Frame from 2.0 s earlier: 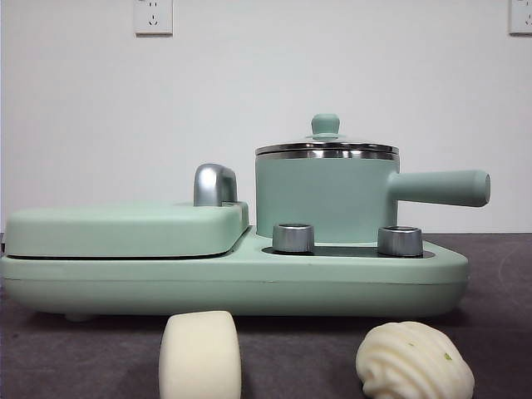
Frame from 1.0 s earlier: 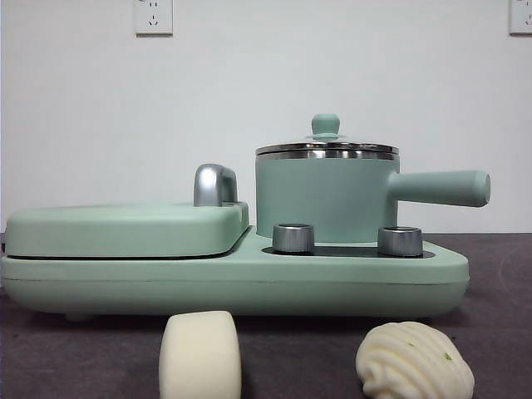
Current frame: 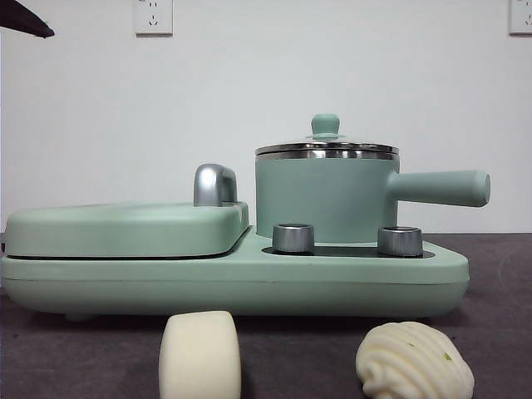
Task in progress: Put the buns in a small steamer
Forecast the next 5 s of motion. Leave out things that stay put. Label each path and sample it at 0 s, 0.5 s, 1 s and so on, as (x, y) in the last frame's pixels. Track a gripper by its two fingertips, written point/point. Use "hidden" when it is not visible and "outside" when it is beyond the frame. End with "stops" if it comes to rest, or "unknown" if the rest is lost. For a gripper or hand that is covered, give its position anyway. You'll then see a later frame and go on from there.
glass lid with green knob: (327, 140) (327, 140) (327, 140) (327, 140) (327, 140) (327, 140) (321, 133) (291, 99) (214, 88) (162, 96) (159, 96)
smooth white bun: (200, 360) (200, 360) (200, 360) (200, 360) (200, 360) (200, 360) (200, 360) (200, 360) (200, 360) (201, 360) (212, 310)
left gripper: (52, 34)/(83, 0) (122, 39)/(164, 0) (214, 65)/(265, 0) (254, 106)/(311, 75) (298, 118)/(348, 98) (308, 135)/(342, 127) (307, 126)/(332, 122) (279, 86)/(302, 83) (204, 74)/(226, 72) (154, 82)/(175, 81) (150, 82)/(172, 81)
right gripper: outside outside outside outside outside outside outside outside (359, 34)/(444, 52) (120, 240)/(270, 275) (174, 314)/(248, 302)

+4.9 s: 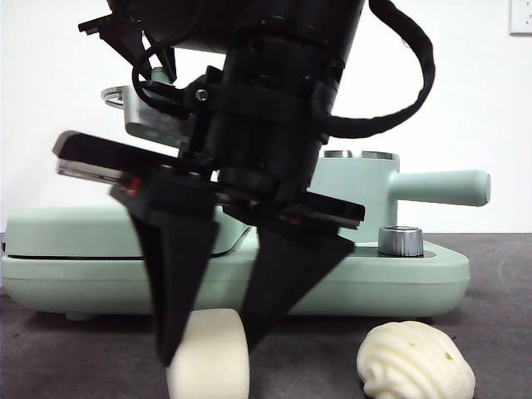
smooth white bun: (208, 357) (236, 146) (312, 105) hidden hidden hidden hidden hidden hidden hidden hidden
swirled bun with green specks: (415, 365) (415, 365) (415, 365) (415, 365) (415, 365) (415, 365) (415, 365) (417, 366) (382, 141) hidden hidden
right gripper: (166, 363)/(247, 349) (210, 142)/(261, 137) (297, 111)/(329, 111) (293, 169)/(328, 173) (290, 110)/(352, 130) (354, 63)/(428, 95) (357, 279)/(449, 273) (387, 363)/(450, 338) (366, 139)/(406, 126) (345, 124)/(372, 118) (338, 168)/(360, 165)

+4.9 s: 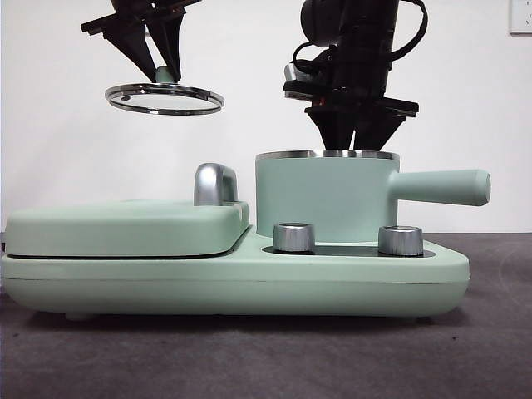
glass lid with green knob: (165, 95) (167, 94) (185, 92) (242, 86) (303, 87) (328, 95) (330, 122) (331, 137) (327, 140) stops
left gripper: (155, 82)/(178, 81) (157, 82)/(180, 80) (174, 79)/(198, 77) (229, 69)/(254, 67) (287, 67)/(315, 65) (310, 78)/(339, 75) (314, 107)/(343, 103) (316, 131)/(342, 127) (312, 134)/(338, 131) outside outside
right gripper: (339, 175)/(359, 170) (330, 124)/(368, 128) (324, 92)/(373, 101) outside outside outside outside outside outside outside outside

